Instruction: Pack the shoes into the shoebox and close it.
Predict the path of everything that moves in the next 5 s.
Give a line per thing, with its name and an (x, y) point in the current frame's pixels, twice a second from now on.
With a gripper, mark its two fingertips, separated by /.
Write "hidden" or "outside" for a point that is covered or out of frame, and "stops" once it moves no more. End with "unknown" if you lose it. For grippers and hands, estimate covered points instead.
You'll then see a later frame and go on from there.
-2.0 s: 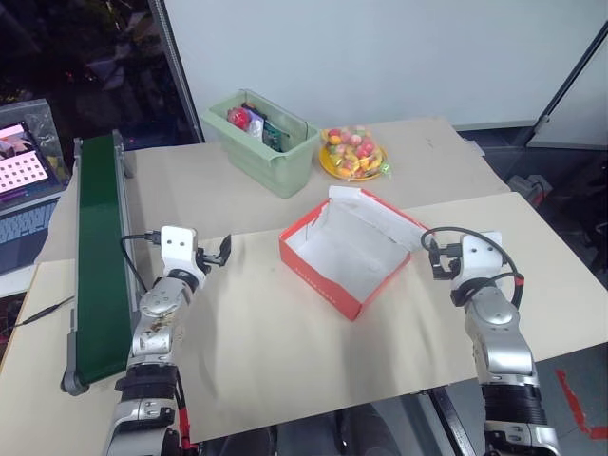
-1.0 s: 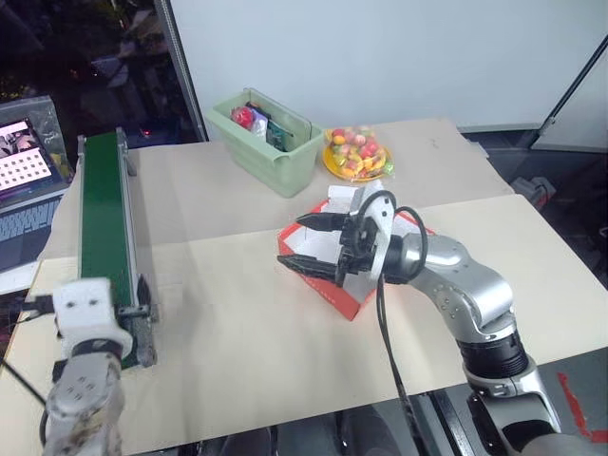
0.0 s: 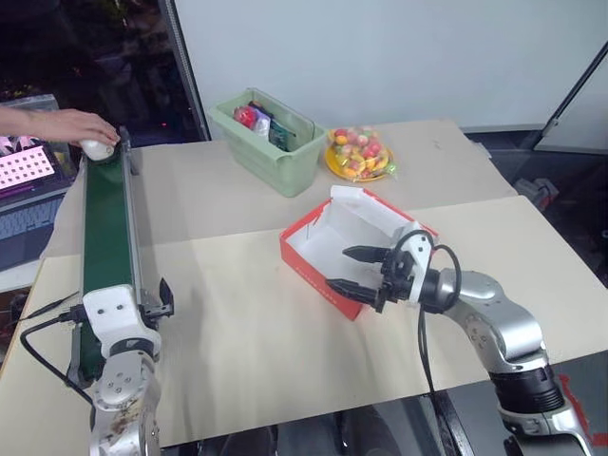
white sneaker with brown logo: (96, 142) (99, 162) (98, 189) (98, 221) (102, 245) (129, 219) (184, 180) (295, 185) (302, 187) (304, 186) (378, 144)
left gripper: (105, 290)/(162, 277) (103, 296)/(160, 285) (92, 301)/(148, 288) (79, 298)/(135, 287) (80, 291)/(136, 284) (107, 250)/(156, 251) (161, 203)/(204, 209) (268, 195)/(311, 209) (274, 197)/(315, 212) (275, 199)/(317, 214) (259, 203)/(298, 224)
right gripper: (325, 281)/(342, 251) (323, 279)/(342, 250) (320, 273)/(341, 245) (320, 271)/(341, 243) (317, 262)/(337, 238) (314, 226)/(328, 223) (317, 162)/(325, 180) (300, 180)/(305, 206) (295, 170)/(306, 198) (299, 175)/(308, 194) (372, 136)/(379, 155)

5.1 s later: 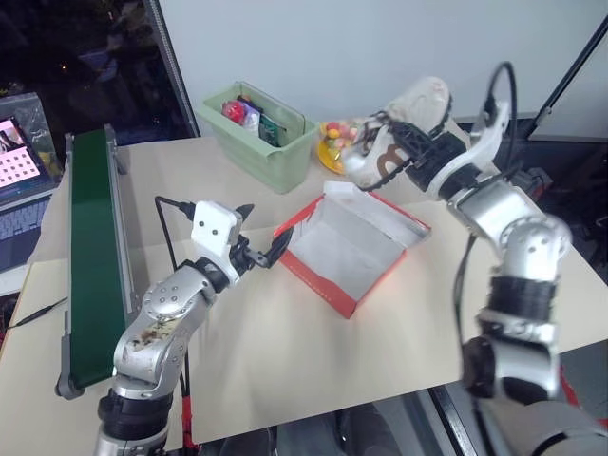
white sneaker with brown logo: (397, 134) (370, 237) (370, 246) (361, 243) stops
white sneaker with brown logo: hidden hidden hidden hidden hidden (86, 136) (88, 153) (89, 175) (91, 207) (94, 237) (97, 257)
left gripper: (255, 204)/(294, 226) (272, 224)/(306, 253) (279, 232)/(313, 259) (261, 233)/(298, 258) (172, 240)/(220, 249) (82, 247)/(142, 240) (67, 254)/(127, 245) (68, 256)/(127, 248) (67, 258)/(124, 252) (70, 264)/(122, 261) (79, 265)/(115, 266)
right gripper: (389, 126)/(396, 145) (358, 232)/(368, 239) (355, 241)/(367, 246) (337, 244)/(360, 242) (319, 258)/(343, 244) (301, 273)/(327, 245) (295, 295)/(315, 259) (295, 324)/(305, 281) (293, 319)/(303, 277) (291, 313)/(303, 272) (290, 304)/(304, 263)

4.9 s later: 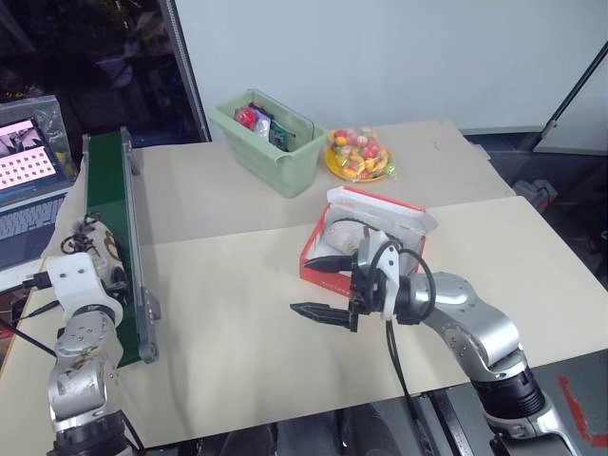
white sneaker with brown logo: (97, 256) (101, 259) (103, 256) (120, 230) (184, 213) (249, 195) (283, 184) (283, 180) (284, 174) (330, 155) (351, 231)
left gripper: (78, 266)/(118, 267) (83, 260)/(99, 263) (84, 256)/(100, 259) (101, 237)/(117, 238) (164, 222)/(180, 224) (226, 208)/(242, 209) (259, 198)/(276, 198) (257, 195)/(275, 196) (252, 188)/(277, 197) (257, 237)/(277, 250) (277, 254)/(293, 274)
right gripper: (290, 305)/(304, 264) (291, 297)/(305, 256) (291, 290)/(305, 252) (292, 257)/(309, 232) (290, 224)/(303, 214) (289, 190)/(297, 196) (287, 174)/(293, 187) (290, 181)/(296, 190) (294, 175)/(300, 186) (340, 154)/(345, 163) (354, 223)/(362, 225)

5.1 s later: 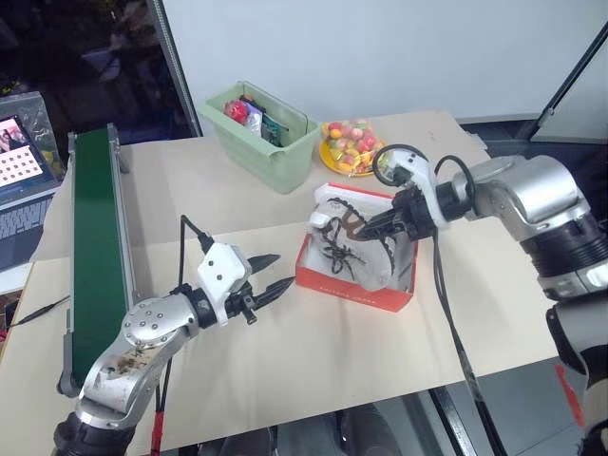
white sneaker with brown logo: (353, 243) (361, 255) (364, 265) (360, 267) (356, 270) (349, 272) (349, 272) (349, 272) (346, 272) (347, 274) (338, 271)
right gripper: (355, 234)/(364, 235) (361, 247)/(370, 247) (361, 260)/(371, 259) (379, 259)/(390, 253) (396, 257)/(409, 246) (413, 270)/(425, 257) (429, 280)/(437, 271) (444, 290)/(450, 285) (444, 301)/(448, 297) (427, 302)/(432, 297) (415, 308)/(420, 303)

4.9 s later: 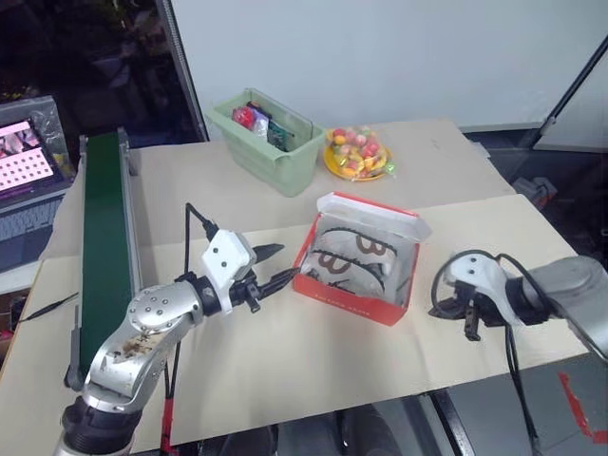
red shoebox: (358, 259) (342, 247) (333, 240) (333, 238) (329, 237) (326, 237) (319, 234) (310, 229) (297, 238) stops
white sneaker with brown logo: (357, 251) (341, 238) (332, 237) (332, 238) (328, 237) (325, 236) (321, 235) (317, 234) (313, 235) hidden hidden
white sneaker with brown logo: (343, 275) (320, 259) (298, 247) (294, 245) (290, 245) (287, 244) (284, 243) (279, 242) (275, 243) hidden hidden
left gripper: (284, 246)/(300, 268) (284, 246)/(299, 269) (283, 243)/(299, 266) (282, 245)/(298, 267) (285, 248)/(300, 270) (286, 246)/(302, 269) (285, 246)/(301, 268) (285, 245)/(300, 267) (280, 243)/(297, 266) (266, 238)/(285, 259) (253, 234)/(272, 252)
right gripper: (427, 313)/(432, 308) (367, 290)/(371, 286) (345, 286)/(349, 282) (390, 293)/(395, 289) (403, 267)/(408, 264) (383, 251)/(389, 248) (373, 238)/(379, 235) (363, 220)/(368, 217) (338, 211)/(343, 209) (320, 227)/(325, 224) (302, 242)/(307, 239)

